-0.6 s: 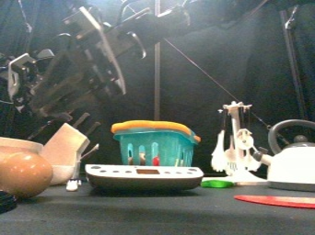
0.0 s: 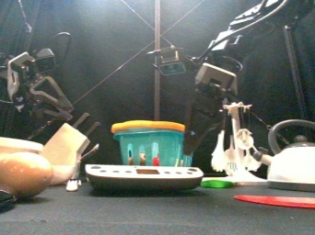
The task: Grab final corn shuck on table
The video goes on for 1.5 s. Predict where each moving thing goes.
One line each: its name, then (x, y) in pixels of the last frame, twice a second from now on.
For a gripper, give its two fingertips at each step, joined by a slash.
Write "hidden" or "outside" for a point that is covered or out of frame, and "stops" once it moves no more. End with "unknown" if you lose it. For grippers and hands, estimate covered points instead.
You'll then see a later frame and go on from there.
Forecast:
right gripper: (188, 155)/(185, 153) (217, 172)/(211, 170) (217, 186)/(213, 180) (215, 184)/(213, 181)

